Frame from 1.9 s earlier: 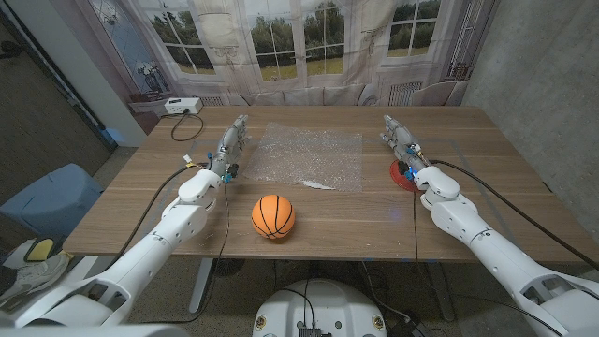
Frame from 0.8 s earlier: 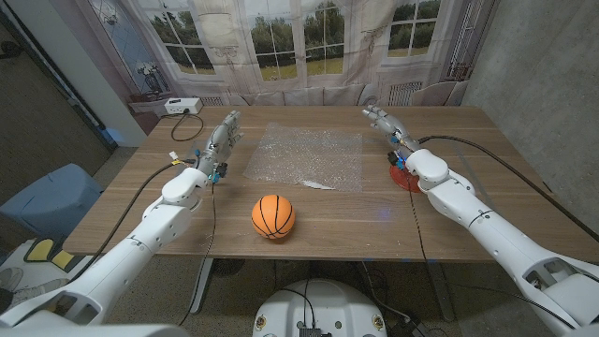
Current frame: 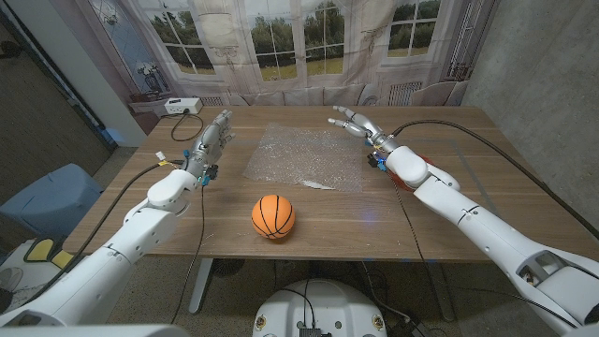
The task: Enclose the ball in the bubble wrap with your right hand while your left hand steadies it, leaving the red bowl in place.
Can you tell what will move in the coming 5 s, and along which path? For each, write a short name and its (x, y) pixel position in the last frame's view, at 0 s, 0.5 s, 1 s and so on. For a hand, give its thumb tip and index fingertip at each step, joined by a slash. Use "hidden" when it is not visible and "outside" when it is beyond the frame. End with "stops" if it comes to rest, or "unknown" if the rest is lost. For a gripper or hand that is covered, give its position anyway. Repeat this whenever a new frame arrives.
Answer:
clear bubble wrap sheet: (307, 157) (307, 157) (307, 157) (307, 157) (307, 157) (307, 157) (306, 159) (305, 162) (311, 165) (317, 167) (321, 170)
left robot hand: (234, 135)/(230, 111) (228, 139)/(224, 114) (228, 140)/(223, 115) (227, 140)/(222, 115) (226, 139)/(220, 114) (226, 139)/(219, 114) (226, 139)/(218, 114) (226, 137)/(218, 113) (229, 135)/(221, 110) (232, 132)/(225, 108) (235, 129)/(229, 105)
right robot hand: (328, 120)/(333, 107) (306, 130)/(309, 113) (293, 143)/(295, 124) (283, 156)/(285, 136) (280, 168)/(284, 147) (281, 176)/(285, 155) (287, 175)/(286, 159) (294, 169)/(288, 160) (298, 161)/(293, 152) (303, 153)/(298, 145) (307, 149)/(301, 141)

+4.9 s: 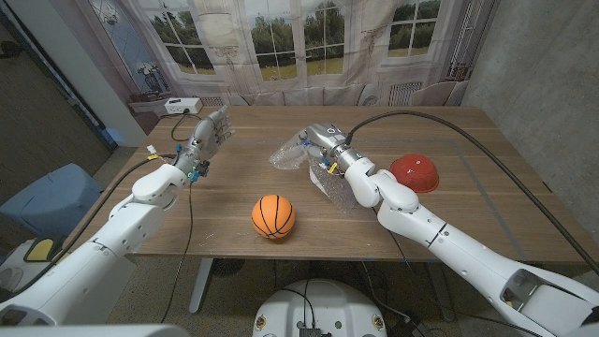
clear bubble wrap sheet: (321, 168) (321, 177) (319, 186) (313, 196) (307, 204) (306, 210) (308, 216) stops
left robot hand: (234, 130)/(227, 106) (237, 124)/(233, 102) (238, 117)/(237, 99) (235, 110)/(239, 96) (232, 103)/(239, 93) (231, 101)/(238, 91) (234, 99)/(242, 90) (236, 98)/(243, 89) stops
right robot hand: (306, 147)/(301, 139) (308, 156)/(301, 148) (307, 165)/(298, 157) (299, 173)/(291, 165) (292, 180)/(285, 172) (284, 185)/(279, 170) (274, 182)/(279, 163) (271, 180)/(281, 164) (272, 194)/(275, 166) (271, 206)/(270, 171) (266, 214)/(265, 179)

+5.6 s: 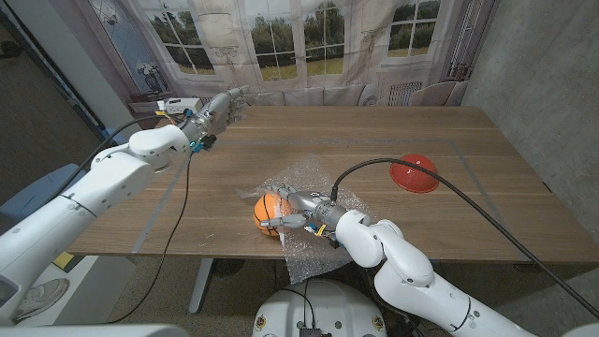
orange basketball: (275, 214) (270, 214) (265, 214) (261, 217) (260, 215) (262, 209) (262, 196) (260, 179) (259, 162) (261, 143) (265, 124)
clear bubble wrap sheet: (308, 218) (300, 219) (293, 218) (290, 217) (290, 214) (291, 211) (290, 204) (285, 190) (281, 174) (281, 155) (280, 137)
left robot hand: (240, 94)/(248, 86) (239, 92)/(247, 85) (237, 92)/(245, 84) (235, 92)/(243, 85) (234, 92)/(242, 85) (233, 92)/(242, 85) (234, 91)/(242, 84) (241, 85)/(251, 83) (249, 84)/(260, 86) (256, 90)/(266, 95) (264, 95)/(274, 103)
right robot hand: (260, 224)/(259, 188) (250, 226)/(255, 189) (245, 228)/(250, 190) (244, 232)/(246, 195) (246, 230)/(243, 195) (248, 224)/(243, 191) (249, 212)/(243, 180) (247, 194)/(241, 161) (247, 175)/(241, 140) (249, 154)/(246, 117) (253, 133)/(252, 95)

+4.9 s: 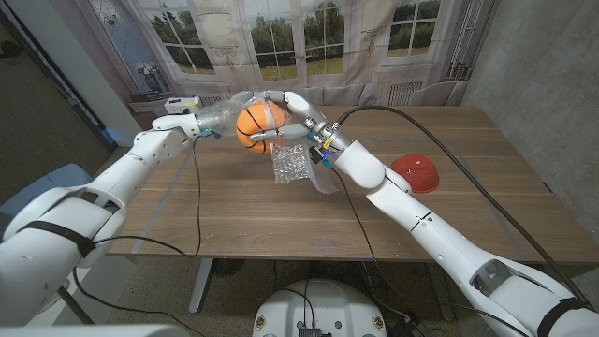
orange basketball: (262, 127) (275, 109) (289, 94) (305, 82) (316, 84) (313, 106) (318, 121) (320, 139) (312, 159) (304, 174) (300, 173)
clear bubble wrap sheet: (280, 139) (281, 127) (287, 118) (300, 110) (310, 111) (311, 128) (318, 140) (321, 156) (314, 170) (308, 180) (304, 179)
left robot hand: (261, 95)/(271, 102) (277, 99)/(288, 109) (287, 99)/(299, 110) (293, 99)/(305, 111) (294, 102)/(308, 114) (293, 102)/(306, 115) (296, 108)/(306, 122) (297, 118)/(297, 130) (296, 122)/(291, 132) (296, 124)/(289, 134) (289, 118)/(288, 128)
right robot hand: (250, 138)/(250, 98) (263, 115)/(263, 82) (278, 96)/(278, 66) (294, 84)/(298, 52) (303, 91)/(309, 56) (301, 117)/(304, 82) (305, 132)/(307, 99) (308, 150)/(308, 120) (302, 170)/(300, 141) (298, 184)/(292, 157) (291, 185)/(287, 157)

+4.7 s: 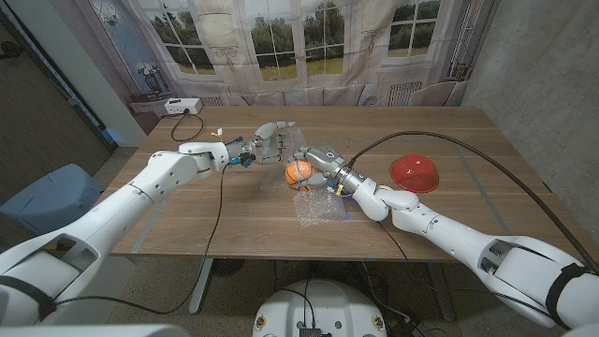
orange basketball: (302, 174) (299, 172) (296, 172) (283, 173) (276, 174) (275, 174) (274, 174) (276, 173) (280, 171) stops
clear bubble wrap sheet: (306, 180) (303, 178) (302, 178) (291, 180) (288, 182) (287, 183) (287, 183) (288, 181) stops
left robot hand: (295, 123)/(287, 134) (285, 115)/(289, 124) (263, 95)/(271, 94) (255, 75)/(265, 82) (253, 73)/(263, 80) (253, 74)/(263, 80) (254, 75)/(263, 81) (254, 75)/(262, 81) (252, 75)/(259, 81) (250, 76)/(255, 77) (248, 77)/(249, 71)
right robot hand: (294, 185)/(290, 157) (289, 184)/(285, 157) (287, 184)/(284, 157) (266, 185)/(264, 155) (252, 194)/(251, 157) (244, 187)/(244, 155) (239, 173)/(242, 149) (241, 155)/(247, 135) (248, 135)/(252, 115) (262, 121)/(264, 101) (280, 111)/(280, 91)

